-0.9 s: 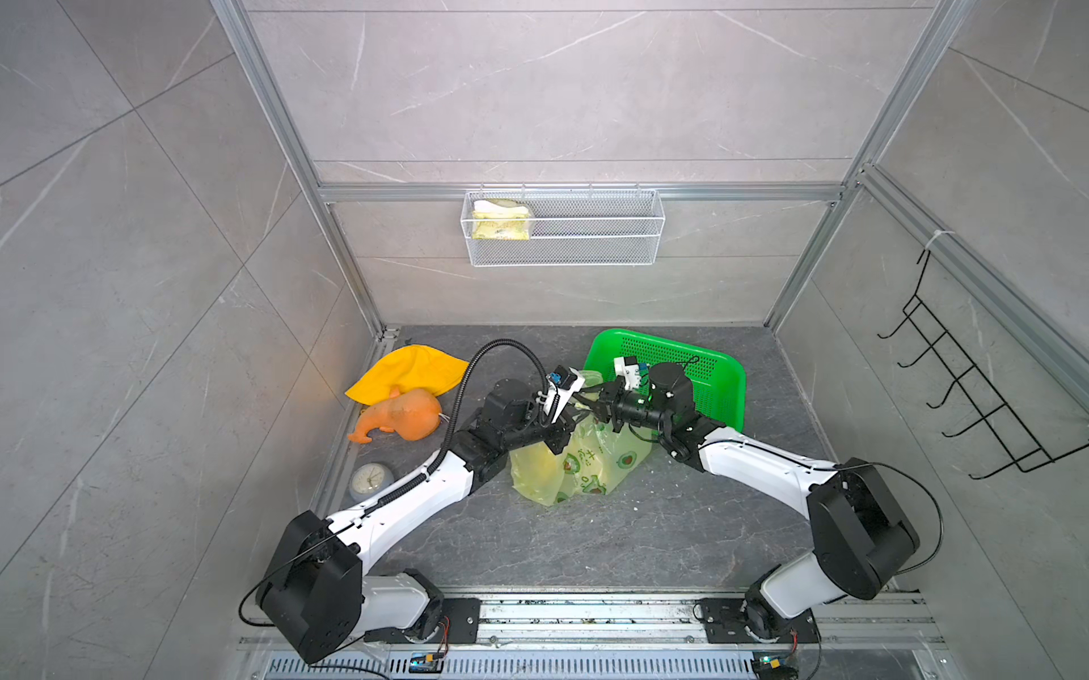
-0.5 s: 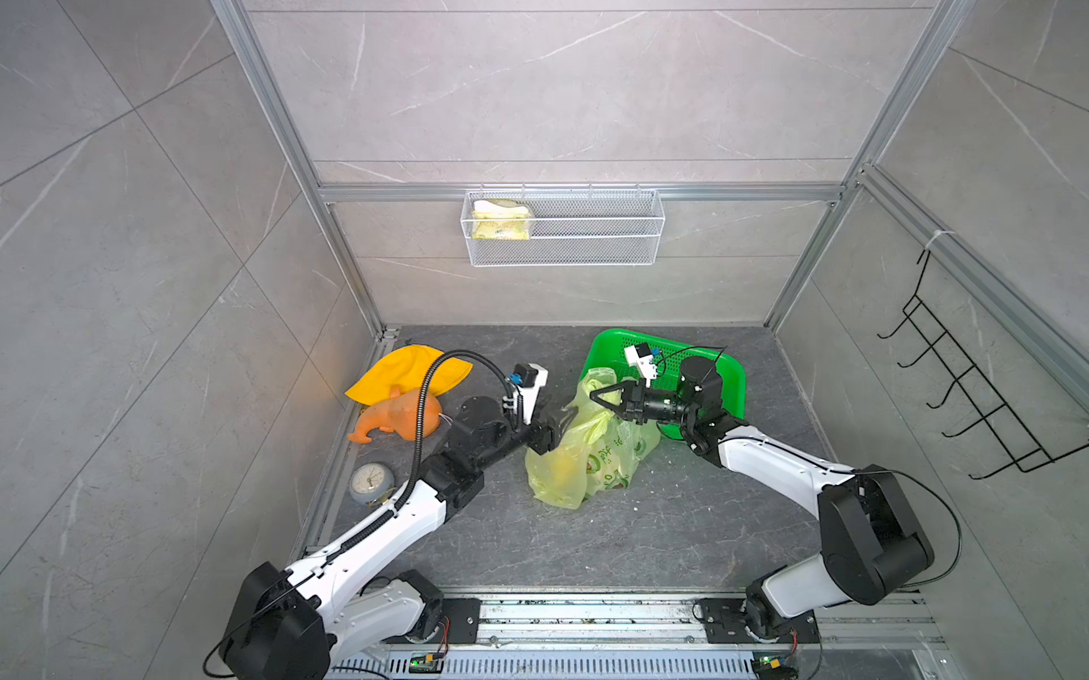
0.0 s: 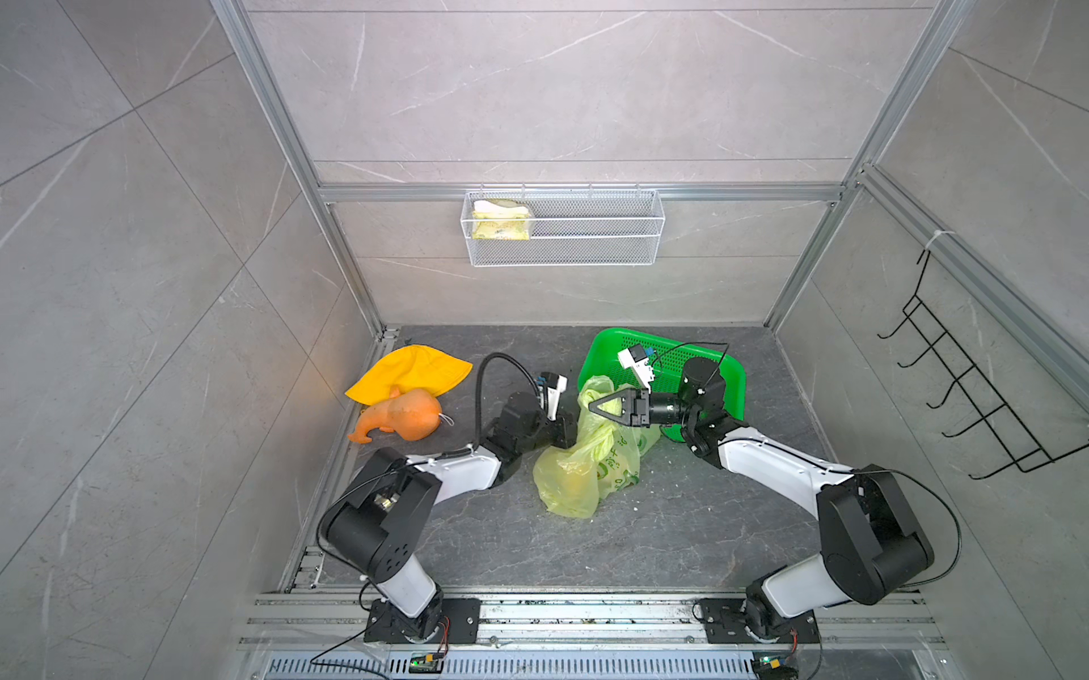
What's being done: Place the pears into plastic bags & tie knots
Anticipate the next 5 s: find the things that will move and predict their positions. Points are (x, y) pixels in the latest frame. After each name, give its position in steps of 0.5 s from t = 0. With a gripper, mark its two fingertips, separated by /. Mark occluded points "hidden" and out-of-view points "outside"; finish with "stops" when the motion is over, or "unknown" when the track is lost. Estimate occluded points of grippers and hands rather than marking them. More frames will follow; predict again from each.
robot's left gripper: (580, 418)/(594, 421) (557, 408)/(574, 410) (581, 408)/(596, 414) (599, 418)/(600, 419) (610, 422)/(613, 423) (559, 386)/(575, 391) (589, 379)/(600, 379) (605, 384)/(608, 384) stops
robot's right gripper: (589, 407)/(589, 407) (596, 401)/(596, 401) (595, 402)/(595, 402) (600, 398)/(600, 398) (601, 394)/(601, 394) (601, 398)/(601, 398) (601, 400)/(601, 400) (601, 400)/(601, 400) (615, 411)/(615, 409) (617, 442)/(622, 440) (606, 437)/(606, 437)

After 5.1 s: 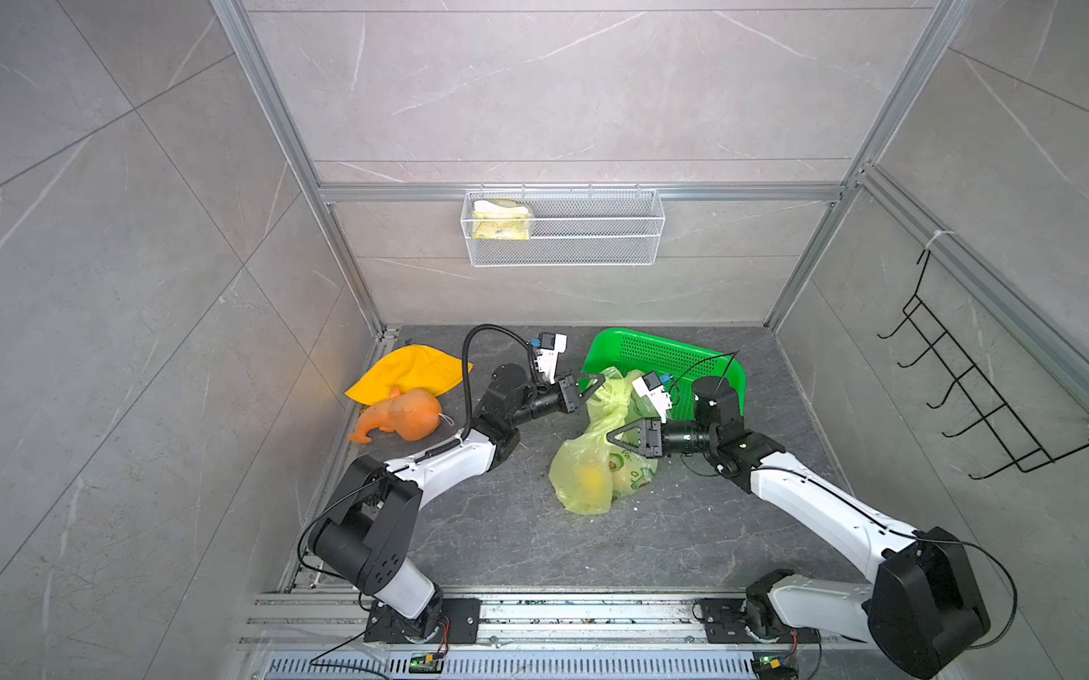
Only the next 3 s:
robot's left gripper: (602, 377)/(603, 377) (542, 370)/(543, 369) (517, 398)/(518, 397) (452, 381)/(487, 372) (409, 438)/(453, 429) (404, 441)/(446, 433) (409, 429)/(450, 423)
robot's right gripper: (608, 437)/(608, 437) (638, 430)/(638, 430) (656, 445)/(657, 446) (681, 400)/(710, 416) (725, 411)/(770, 428) (717, 414)/(760, 427) (693, 408)/(736, 412)

